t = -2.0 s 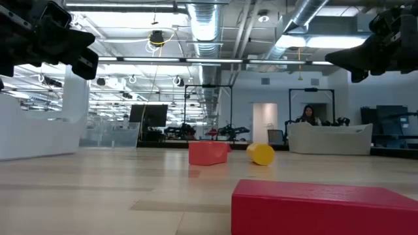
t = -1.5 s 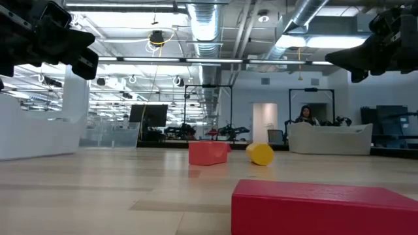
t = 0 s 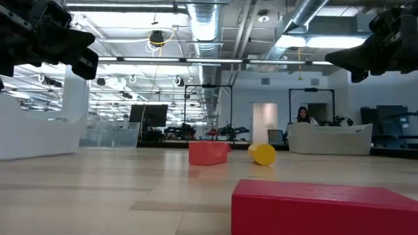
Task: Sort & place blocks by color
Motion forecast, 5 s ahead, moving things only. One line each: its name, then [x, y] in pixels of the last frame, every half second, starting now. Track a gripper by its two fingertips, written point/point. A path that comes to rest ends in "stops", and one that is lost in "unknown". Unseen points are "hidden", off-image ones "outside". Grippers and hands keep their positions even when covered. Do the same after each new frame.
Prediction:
robot's left gripper: [92, 39]/[92, 39] [92, 35]/[92, 35] [113, 51]/[113, 51] [117, 39]/[116, 35] [123, 50]/[121, 45] [123, 50]/[122, 45] [123, 43]/[122, 38] [123, 40]/[122, 35] [123, 41]/[122, 36] [123, 40]/[122, 35] [123, 34]/[122, 28]
robot's right gripper: [327, 60]/[326, 62] [327, 58]/[326, 59] [327, 58]/[326, 59] [325, 59]/[325, 61] [325, 60]/[324, 62] [325, 52]/[325, 55] [323, 43]/[321, 54] [317, 57]/[316, 67] [313, 53]/[312, 64] [302, 63]/[303, 72] [291, 79]/[293, 89]

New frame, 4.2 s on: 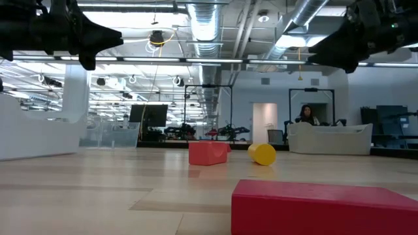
robot's left gripper: [123, 42]/[122, 37] [123, 35]/[122, 30] stops
robot's right gripper: [309, 50]/[309, 60] [297, 68]/[299, 77] [286, 81]/[288, 91] [265, 69]/[270, 80] [287, 82]/[291, 92] [385, 94]/[389, 101] outside outside [416, 146]/outside outside outside

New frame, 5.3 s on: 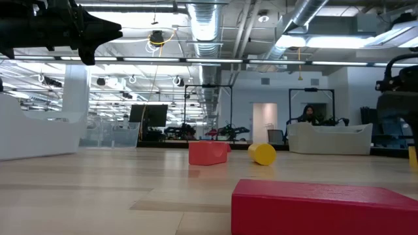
small yellow block: [417, 159] [355, 125] [286, 101] [264, 93] [303, 98] hidden hidden hidden hidden hidden hidden
robot's left gripper: [123, 34]/[122, 29] [123, 34]/[122, 29] [123, 35]/[122, 30] [124, 45]/[123, 40] [123, 47]/[124, 43] [123, 44]/[123, 39] [123, 44]/[123, 39] [123, 44]/[123, 39] [123, 43]/[123, 38] [123, 42]/[123, 36] [124, 31]/[123, 26]
robot's right gripper: outside [340, 125]/[351, 130] [260, 89]/[265, 96] [260, 93]/[265, 97] [309, 111]/[316, 113] [311, 128]/[325, 132] [296, 95]/[307, 101] [286, 71]/[293, 81] [281, 73]/[289, 84] [277, 29]/[278, 47] [284, 37]/[282, 55]

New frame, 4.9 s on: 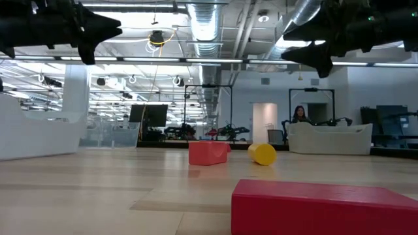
robot's left gripper: [123, 31]/[122, 25] [133, 30]/[133, 25] [175, 53]/[176, 49] [207, 82]/[210, 78] [203, 110]/[214, 109] [201, 119]/[212, 117] [201, 121]/[209, 122] [203, 145]/[210, 147] [202, 149]/[207, 150] [204, 149]/[207, 150] [199, 130]/[201, 129]
robot's right gripper: [284, 37]/[282, 56] [284, 33]/[282, 51] [284, 36]/[281, 52] [285, 46]/[283, 61] [285, 51]/[284, 65] [284, 56]/[283, 68] [283, 53]/[283, 66] [284, 53]/[283, 66] [284, 56]/[284, 69] stops

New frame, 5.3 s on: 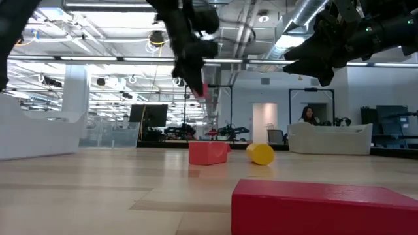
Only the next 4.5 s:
small red cube: [201, 91] [133, 87] [65, 83] [53, 96] [43, 108] [42, 119] hidden hidden hidden hidden
robot's left gripper: [198, 96]/[199, 94] [141, 65]/[143, 61] [61, 90]/[63, 86] [43, 97]/[44, 95] [30, 124]/[31, 122] [34, 126]/[37, 123] [79, 83]/[85, 74] [164, 24]/[165, 13] [183, 52]/[184, 46] [200, 80]/[201, 75]
robot's right gripper: [285, 56]/[284, 69] [290, 32]/[287, 48] [296, 20]/[292, 38] outside/[314, 3] outside/[315, 4] outside/[314, 6] outside/[313, 7] [318, 0]/[309, 20] [296, 35]/[300, 43] [290, 58]/[297, 63]

